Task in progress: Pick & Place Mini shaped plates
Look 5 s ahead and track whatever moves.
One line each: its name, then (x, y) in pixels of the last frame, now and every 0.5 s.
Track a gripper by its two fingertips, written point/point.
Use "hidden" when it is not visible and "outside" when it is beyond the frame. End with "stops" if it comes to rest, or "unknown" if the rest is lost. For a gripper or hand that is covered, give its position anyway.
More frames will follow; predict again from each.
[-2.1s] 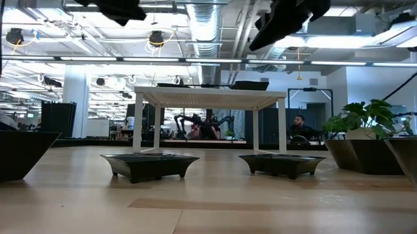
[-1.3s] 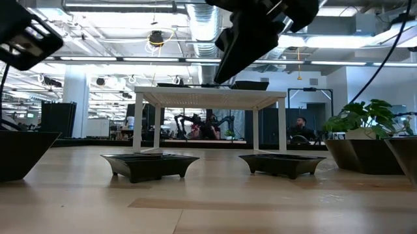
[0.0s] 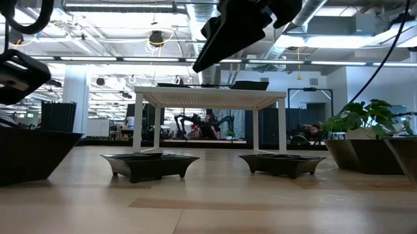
black hexagonal bowl: (20, 156) (88, 93) (147, 66) (164, 72) (173, 78) (182, 84) (229, 40) (257, 44) (249, 73) (249, 77) (250, 82)
robot's left gripper: outside (59, 26)/(58, 26) (121, 48)/(121, 48) (139, 56)/(138, 56) (143, 54)/(141, 54) (158, 54)/(148, 53) (157, 10)/(152, 7) (159, 6)/(155, 2) (164, 14)/(161, 11) stops
robot's right gripper: (201, 65)/(195, 69) (190, 12)/(172, 20) (192, 53)/(180, 59) (190, 64)/(185, 66) (189, 68)/(189, 68) (196, 75)/(196, 75) (234, 31)/(234, 30) (259, 43)/(259, 43) (252, 71)/(252, 71) (253, 74)/(253, 74) (254, 76)/(254, 76)

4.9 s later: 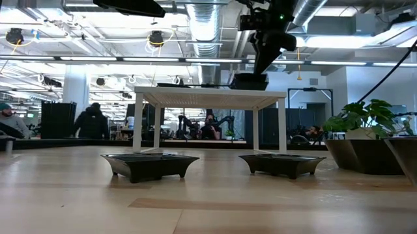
black hexagonal bowl: (369, 156) (369, 156) (369, 156) (369, 156) (369, 156) (368, 156) (368, 156) (367, 157) (365, 156) (362, 145) (351, 125)
robot's right gripper: (254, 76)/(254, 76) (252, 73)/(251, 72) (293, 49)/(291, 53) (366, 61)/(361, 67) (400, 142)/(390, 141) (404, 139)/(393, 139) (393, 132)/(382, 133) (383, 133)/(373, 133) (377, 149)/(368, 148) (373, 157)/(372, 157) (341, 98)/(341, 99)

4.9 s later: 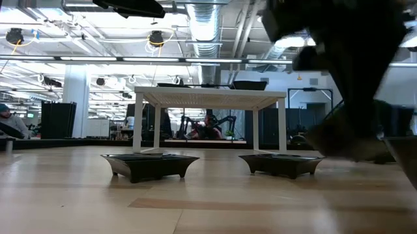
black hexagonal bowl: (358, 130) (320, 107) (281, 84) (250, 67) (248, 72) (249, 79) (250, 81) (250, 83) stops
robot's left gripper: (164, 14)/(161, 10) (164, 14)/(161, 10) (164, 14)/(161, 10) (164, 14)/(161, 10) (164, 14)/(161, 10) (164, 14)/(161, 10) (164, 14)/(161, 10) (162, 11)/(161, 6) (131, 15)/(127, 7) (65, 54)/(56, 41) outside
robot's right gripper: (355, 119)/(354, 119) (280, 50)/(280, 50) (242, 46)/(242, 46) (240, 62)/(240, 62) (239, 67)/(239, 67) (240, 76)/(240, 76) (238, 69)/(239, 69) (246, 0)/(246, 2) (273, 16)/(271, 19) (238, 15)/(237, 18) (220, 28)/(218, 33)

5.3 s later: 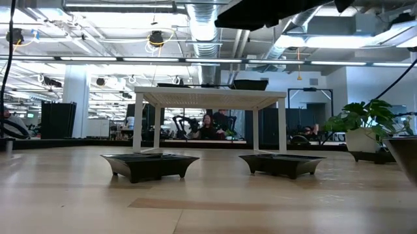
black shallow oval dish: hidden hidden hidden hidden (160, 63) (170, 67) (172, 71) (174, 73) (174, 78) (173, 85) (173, 86)
robot's left gripper: outside outside outside (12, 79)/(12, 79) (147, 54)/(147, 54) (177, 58)/(177, 58) (175, 64)/(176, 63) (180, 64)/(180, 64) (180, 64)/(182, 64) (180, 65)/(184, 63) (176, 54)/(178, 52)
robot's right gripper: (218, 18)/(214, 23) (215, 26)/(213, 30) (215, 26)/(214, 29) (215, 27)/(214, 32) (238, 22)/(232, 31) (255, 41)/(249, 52) (254, 40)/(249, 52) (255, 40)/(249, 53) (255, 40)/(249, 53) (255, 40)/(249, 53) (246, 46)/(245, 55)

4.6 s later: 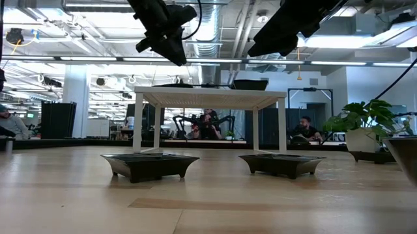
black square footed dish: (149, 166) (149, 166) (149, 166) (149, 166) (149, 166) (149, 166) (149, 166) (157, 166) (183, 48) (195, 56) (207, 64)
robot's left gripper: (180, 65)/(184, 63) (176, 55)/(178, 53) (169, 30)/(169, 30) (72, 29)/(68, 23) (78, 31)/(73, 24) (78, 30)/(74, 24) (79, 29)/(74, 23) (79, 29)/(74, 22) (79, 29)/(74, 22) (83, 29)/(79, 23) (84, 29)/(80, 23)
robot's right gripper: (255, 40)/(249, 53) (246, 46)/(245, 56) (246, 47)/(246, 51) (234, 25)/(234, 26) (193, 21)/(188, 28) (159, 134)/(149, 124) (153, 175)/(149, 165) (156, 174)/(155, 173) (180, 50)/(180, 50) (202, 51)/(202, 51) (209, 55)/(209, 55)

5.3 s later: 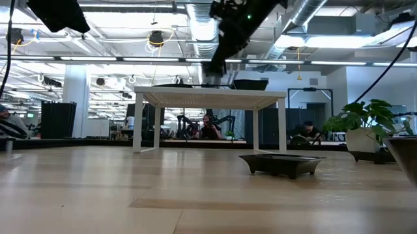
black square footed dish: (214, 69) (208, 76) (214, 82) (214, 84) stops
robot's left gripper: (87, 30)/(83, 23) (86, 33)/(82, 27) (84, 42)/(80, 37) (86, 39)/(82, 33) (84, 33)/(79, 26) outside outside outside outside outside outside
robot's right gripper: (209, 63)/(209, 63) (205, 74)/(205, 74) (211, 80)/(211, 80) (210, 79)/(210, 78) (204, 70)/(204, 69) (214, 16)/(213, 17) (189, 21)/(188, 23) (186, 15)/(184, 17) (183, 10)/(181, 12) stops

